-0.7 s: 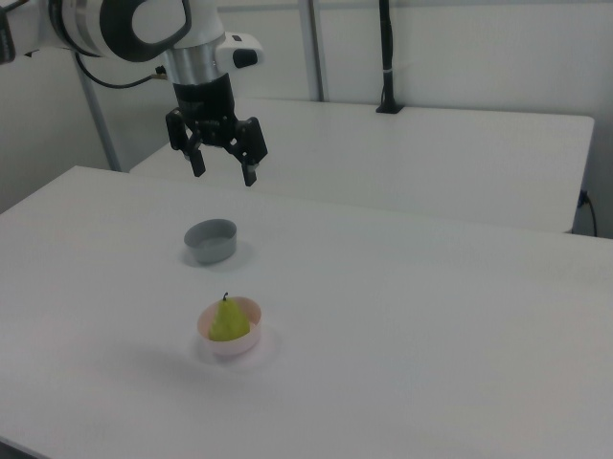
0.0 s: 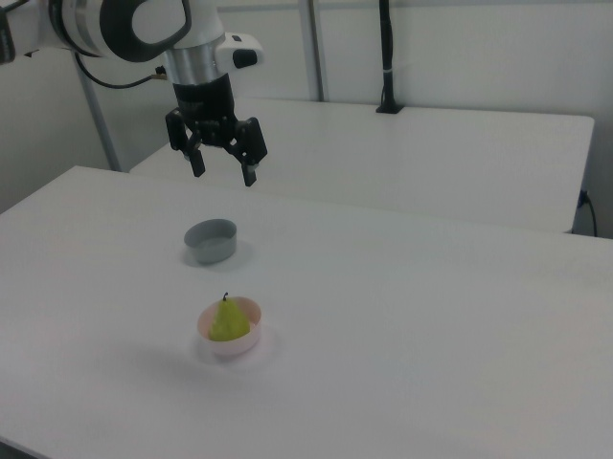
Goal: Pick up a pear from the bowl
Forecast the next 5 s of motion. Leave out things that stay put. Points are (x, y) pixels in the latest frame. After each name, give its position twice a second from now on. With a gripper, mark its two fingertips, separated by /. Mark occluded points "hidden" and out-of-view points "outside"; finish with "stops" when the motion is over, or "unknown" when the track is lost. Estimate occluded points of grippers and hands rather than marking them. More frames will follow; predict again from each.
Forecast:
green pear: (229, 322) (229, 322) (229, 322) (229, 322) (229, 322) (229, 322) (228, 321) (227, 321) (228, 299) (238, 254) (269, 249)
gripper: (250, 184)/(203, 176) (250, 184)/(203, 177) (258, 204)/(204, 205) (258, 261)/(208, 261) (250, 300)/(200, 299) (247, 315)/(199, 316) (241, 325)/(209, 325) (241, 324)/(210, 325) (242, 302)/(210, 304) (253, 246)/(221, 247) (290, 231)/(254, 231)

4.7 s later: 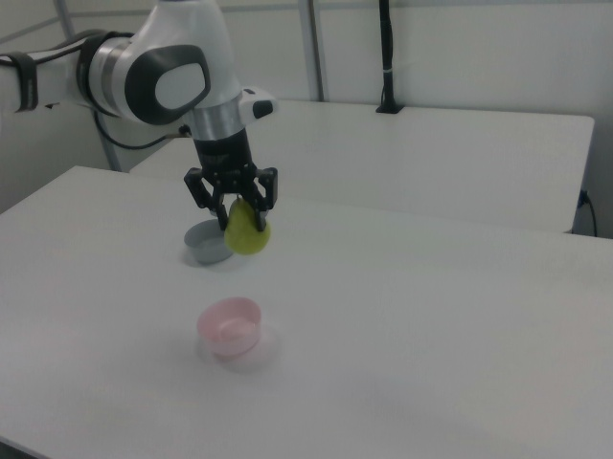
green pear: (246, 229) (291, 270) (337, 311) (362, 351) (373, 374) (376, 385) (379, 395) stops
gripper: (262, 229)/(229, 228) (321, 251)/(281, 250) (359, 309)/(319, 307) (383, 349)/(346, 346) (395, 391)/(358, 385) (397, 398)/(359, 392) (409, 376)/(350, 368) (344, 256)/(288, 247) (255, 198)/(206, 188) (236, 179)/(192, 169) (234, 183)/(191, 174)

